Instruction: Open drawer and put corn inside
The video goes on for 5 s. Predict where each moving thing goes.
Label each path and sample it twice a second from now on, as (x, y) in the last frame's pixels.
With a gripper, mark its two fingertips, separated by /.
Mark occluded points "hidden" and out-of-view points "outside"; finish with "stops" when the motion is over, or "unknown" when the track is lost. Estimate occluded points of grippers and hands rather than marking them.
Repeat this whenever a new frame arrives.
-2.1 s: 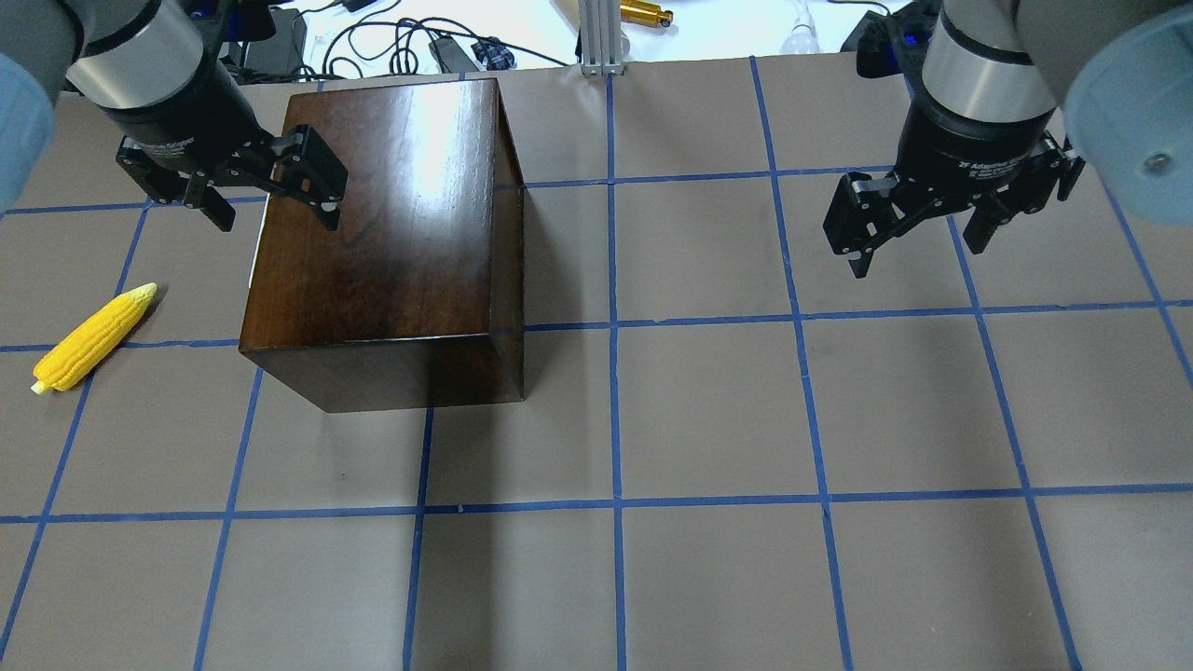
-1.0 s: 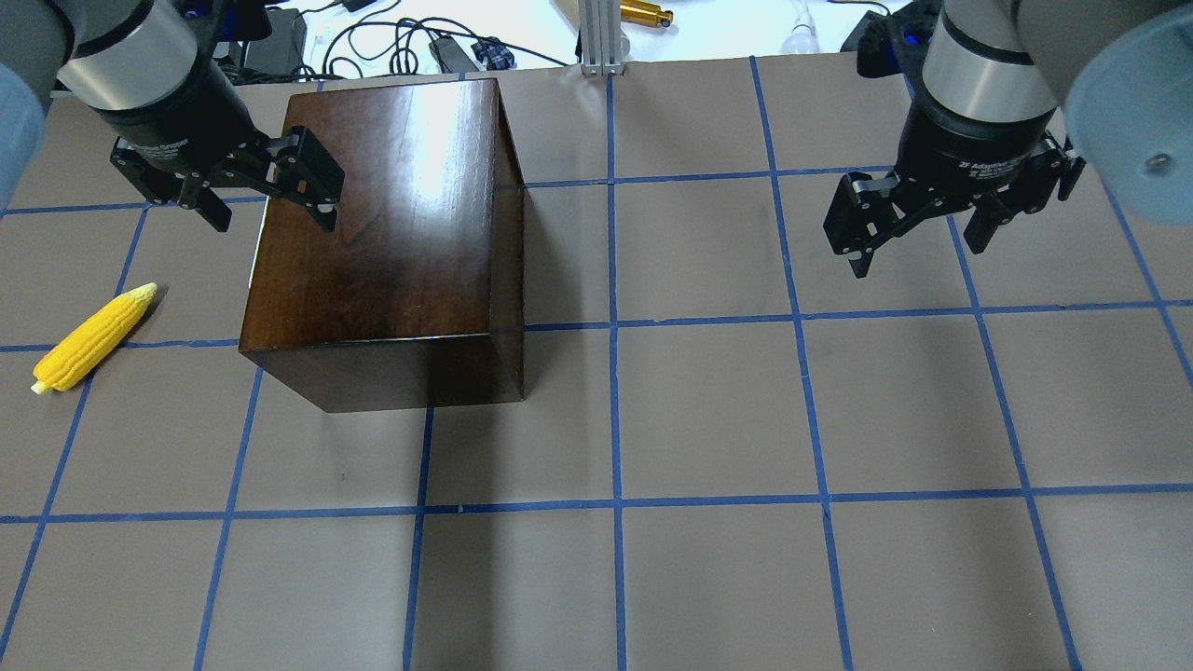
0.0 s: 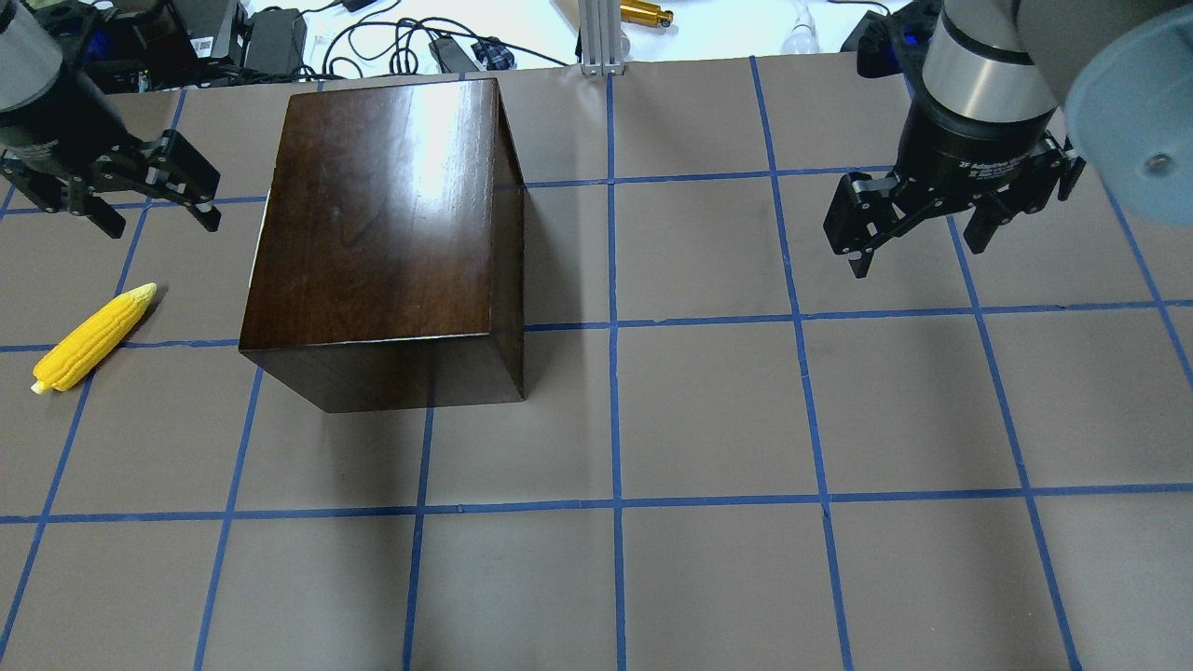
wooden drawer with pale interior: hidden hidden hidden hidden hidden hidden hidden (354, 242) (338, 243) (312, 245) (291, 246)
robot's left gripper: (108, 233)/(194, 228) (74, 238)/(151, 235) (120, 255)/(188, 251) (178, 253)/(236, 242) (219, 240)/(268, 223) (232, 249)/(279, 232) (237, 256)/(284, 239) (231, 256)/(278, 238) (203, 262)/(253, 245) (171, 270)/(220, 250) (155, 273)/(205, 253)

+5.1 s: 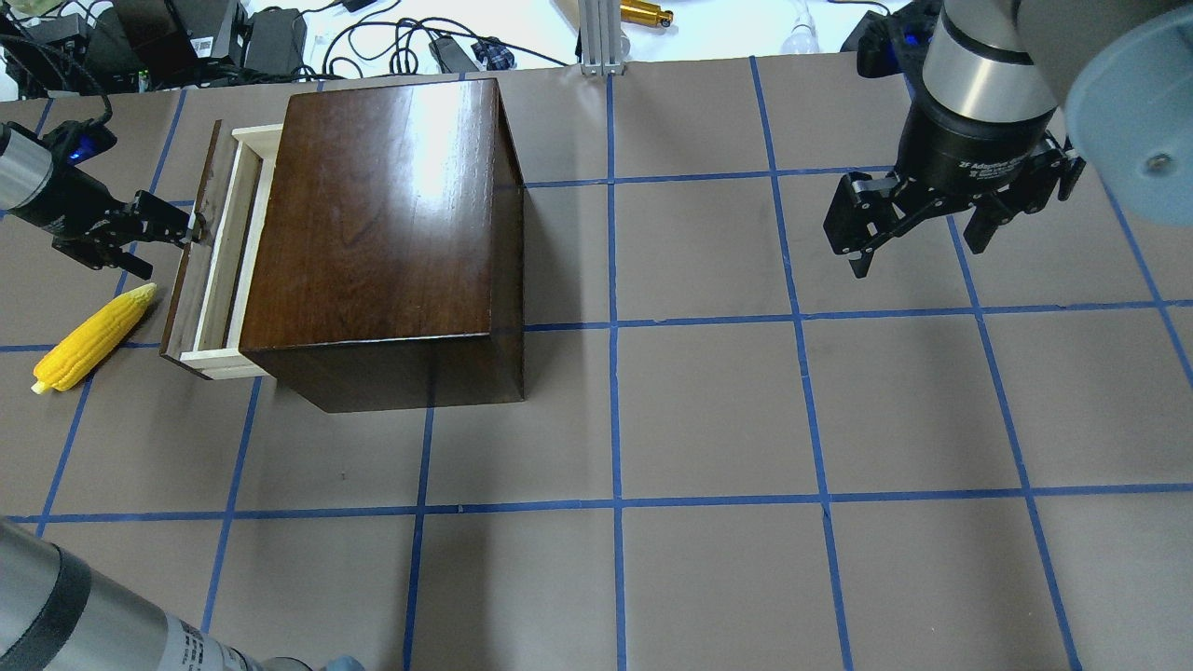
wooden drawer with pale interior: (289, 246) (270, 252) stops
robot's left gripper: (153, 273)/(203, 253) (130, 282)/(180, 263) (119, 281)/(169, 263) (109, 267)/(162, 250) (41, 275)/(105, 273) (8, 290)/(71, 296) (36, 307)/(93, 310) (67, 327)/(122, 331) (80, 343)/(134, 346) (80, 342)/(131, 345) (100, 344)/(118, 345)

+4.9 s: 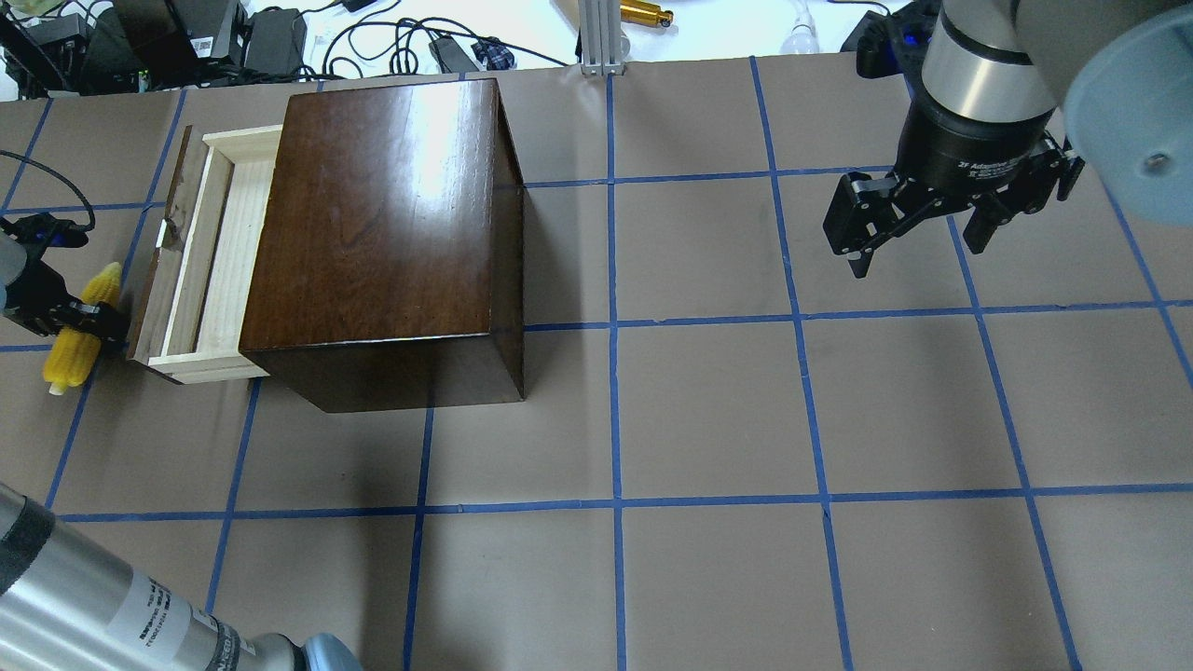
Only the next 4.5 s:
yellow corn cob: (84, 330) (78, 326) (78, 321) (102, 275) (125, 230) (149, 189) (178, 199) (218, 247) (227, 252) (227, 252)
robot's left gripper: (99, 344)/(118, 345) (105, 345)/(112, 345) (104, 342)/(107, 342) (69, 306)/(73, 306) (90, 240)/(94, 240) (186, 220)/(191, 220) (207, 227)/(216, 226) (168, 218)/(235, 212) (150, 205)/(225, 199) (196, 179)/(284, 178)

